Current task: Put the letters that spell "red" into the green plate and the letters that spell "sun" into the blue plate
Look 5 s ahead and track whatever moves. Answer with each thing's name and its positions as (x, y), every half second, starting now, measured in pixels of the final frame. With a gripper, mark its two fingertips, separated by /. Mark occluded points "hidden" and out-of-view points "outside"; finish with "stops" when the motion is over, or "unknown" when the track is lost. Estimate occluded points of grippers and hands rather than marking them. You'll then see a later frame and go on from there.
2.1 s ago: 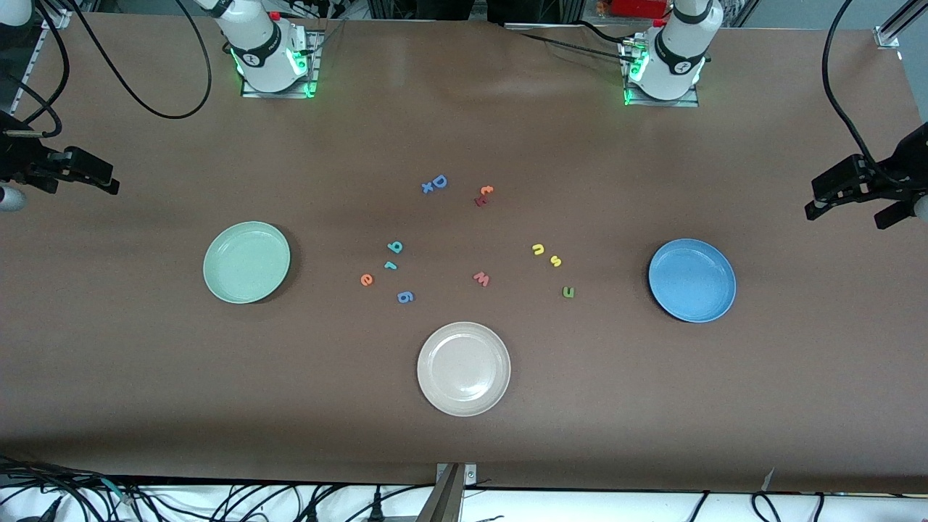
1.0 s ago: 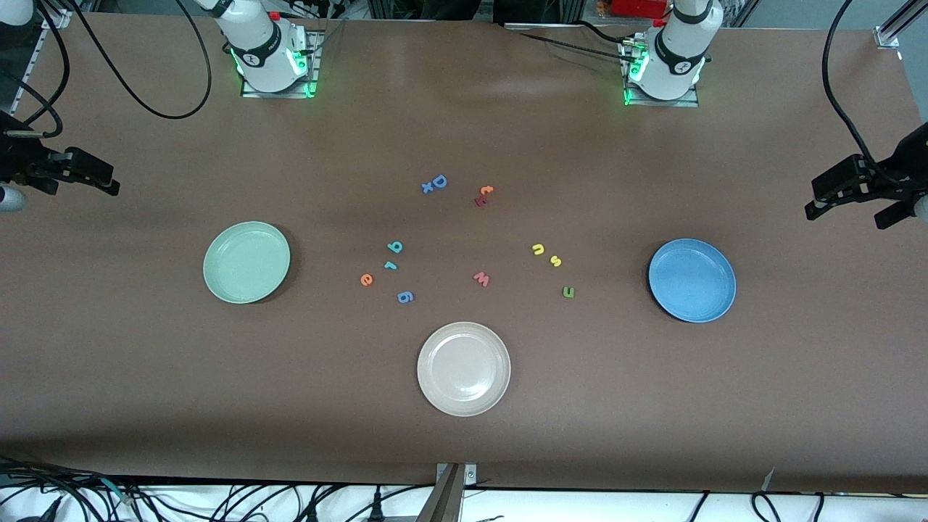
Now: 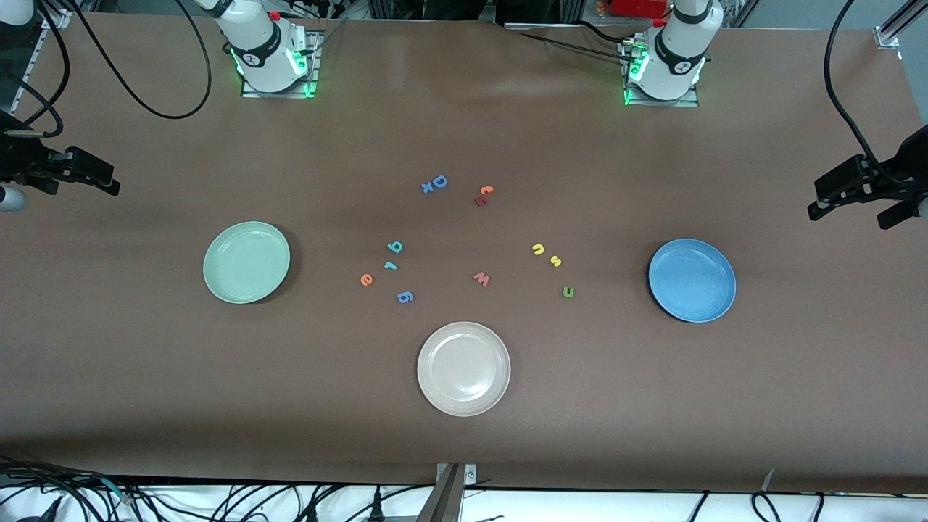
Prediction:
robot's right gripper: (60, 190)/(116, 191) (60, 190)/(116, 191) (60, 190)/(116, 191) (60, 190)/(116, 191) (60, 190)/(116, 191) (60, 190)/(116, 191) (60, 190)/(116, 191) (59, 190)/(116, 191) (63, 190)/(119, 191) (135, 202)/(187, 207) (224, 222)/(271, 235)

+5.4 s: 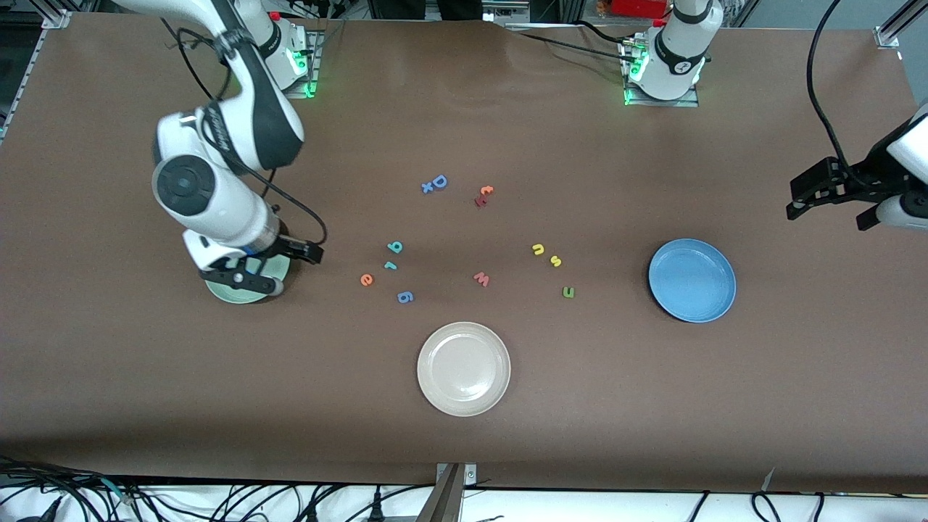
orange letter e: (367, 280) hidden hidden hidden hidden hidden hidden hidden hidden (267, 257) hidden
robot's left gripper: (790, 214)/(854, 224) (730, 241)/(783, 250) (706, 251)/(755, 265) (653, 259)/(696, 264) (592, 278)/(630, 283) (569, 279)/(604, 280) (562, 293)/(594, 292) (558, 289)/(587, 289) stops
robot's right gripper: (269, 250)/(312, 260) (327, 266)/(363, 283) (348, 271)/(376, 286) (356, 272)/(374, 282) (357, 273)/(374, 282) (361, 277)/(370, 282) (335, 282)/(346, 287) (272, 277)/(283, 280) (257, 253)/(268, 256) (247, 250)/(275, 256) (282, 248)/(319, 257)

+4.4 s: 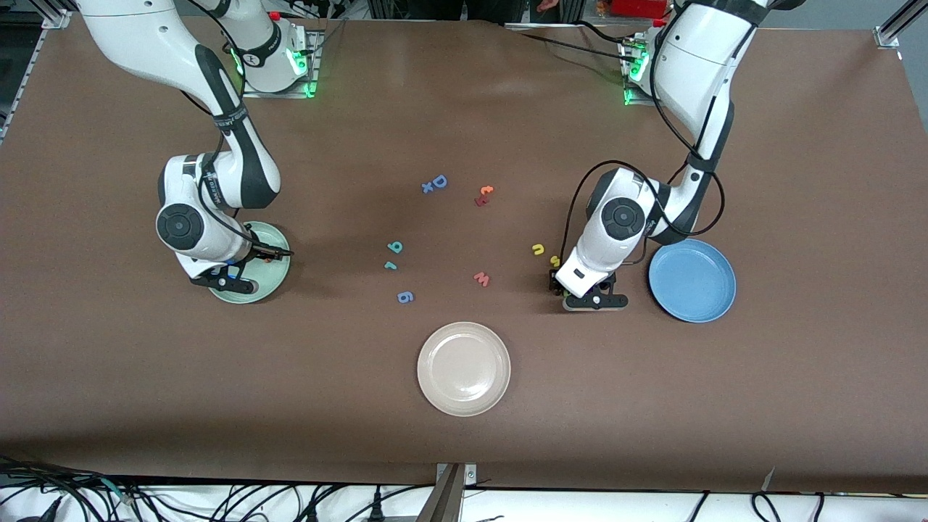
robot's left gripper: (557, 291)/(584, 291) (558, 291)/(584, 292) (560, 292)/(579, 293) (564, 293)/(574, 293) (589, 309)/(600, 311) (646, 308)/(657, 311) (690, 285)/(701, 289) (686, 275)/(699, 280) (638, 282)/(669, 291) (573, 268)/(603, 266) (567, 269)/(589, 255)
robot's right gripper: (249, 250)/(274, 256) (275, 248)/(312, 257) (320, 253)/(359, 258) (363, 267)/(395, 270) (386, 266)/(407, 269) (382, 268)/(403, 271) (379, 267)/(398, 270) (383, 268)/(394, 269) (366, 273)/(377, 274) (295, 276)/(308, 276) (232, 266)/(245, 264)

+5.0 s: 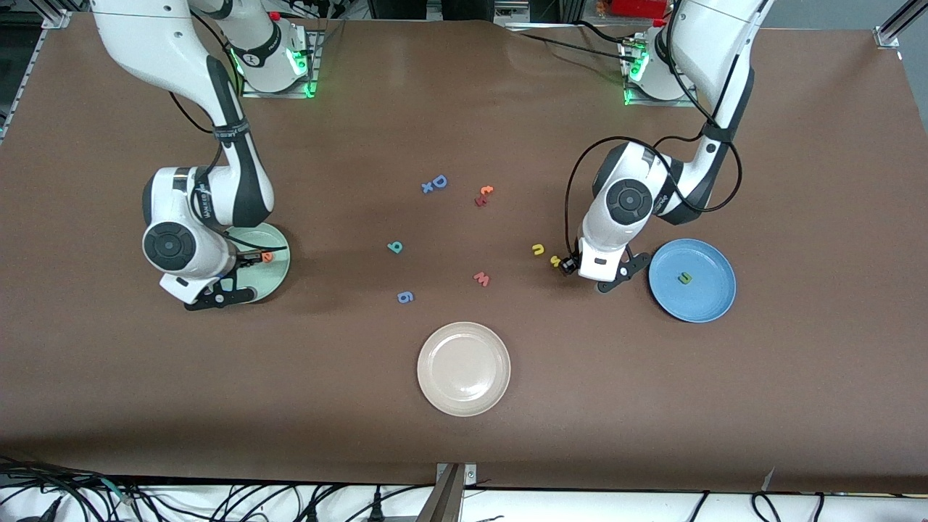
robot's left gripper: (567, 269)/(589, 255) (551, 265)/(574, 250) (547, 267)/(569, 252) (547, 269)/(568, 255) (547, 268)/(561, 258) (548, 266)/(556, 261) (573, 275)/(581, 272) (657, 296)/(667, 297) (690, 293)/(700, 297) (673, 286)/(703, 298) (604, 275)/(639, 278)
robot's right gripper: (233, 266)/(245, 264) (221, 255)/(233, 253) (213, 256)/(243, 253) (260, 249)/(289, 249) (331, 245)/(358, 251) (380, 242)/(403, 254) (383, 244)/(403, 256) (386, 242)/(403, 252) (389, 244)/(400, 251) (377, 250)/(390, 256) (296, 259)/(311, 262)

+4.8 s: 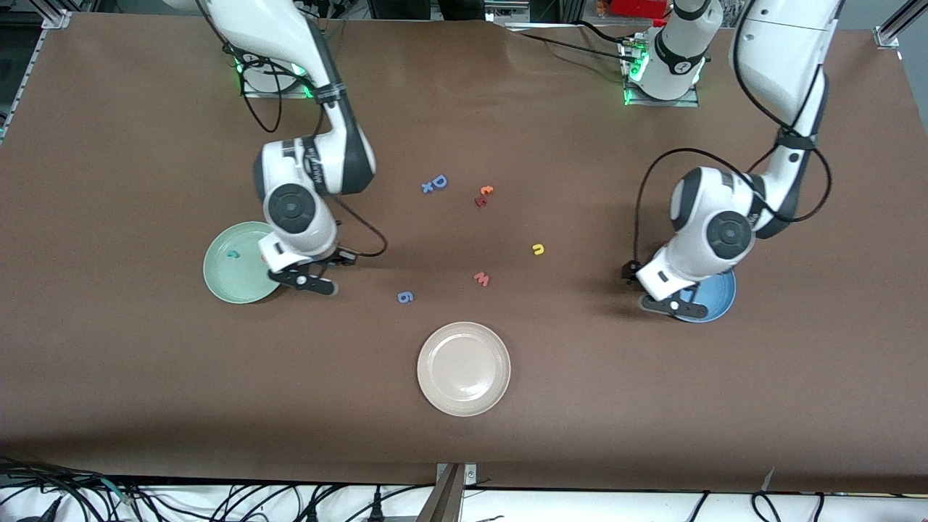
robot's left gripper: (629, 280)/(665, 287) (565, 260)/(601, 265) (559, 248)/(586, 271) (534, 244)/(554, 269) (539, 249)/(554, 274) (542, 246)/(555, 271) (540, 245)/(553, 269) (540, 246)/(552, 269) (539, 246)/(551, 268) (534, 241)/(546, 262) (535, 242)/(546, 261)
robot's right gripper: (321, 257)/(335, 261) (255, 265)/(271, 266) (234, 273)/(248, 273) (236, 274)/(255, 275) (227, 278)/(266, 278) (213, 257)/(255, 256) (158, 234)/(209, 232) (125, 215)/(181, 212) (117, 192)/(172, 191) (72, 185)/(128, 187) (69, 178)/(126, 180)

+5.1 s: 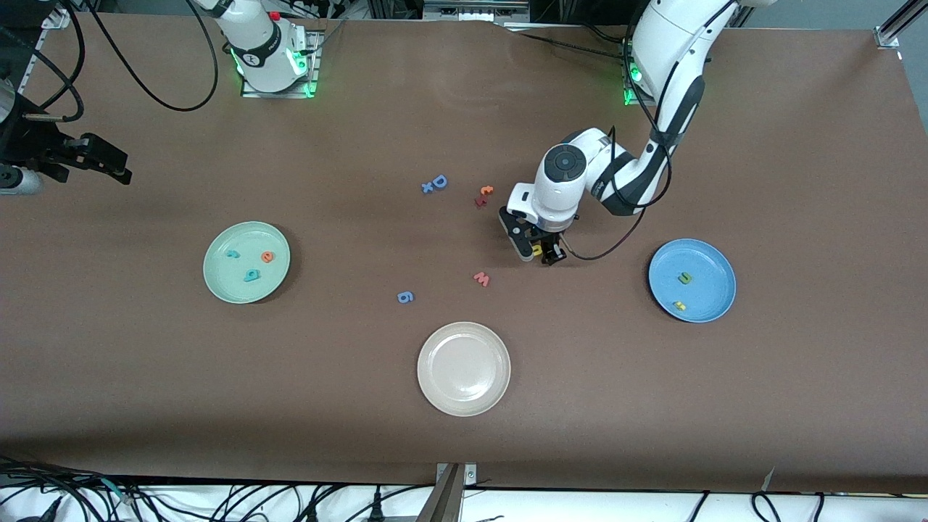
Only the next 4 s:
yellow letter n: (538, 249) (538, 251) hidden hidden (670, 277) stops
robot's left gripper: (535, 242)/(546, 260) (538, 248)/(543, 256) (574, 272)/(581, 280) (663, 279)/(672, 286) (676, 268)/(698, 280) (708, 281)/(757, 298) (739, 258)/(796, 271) (744, 228)/(800, 240) (760, 237)/(819, 247)

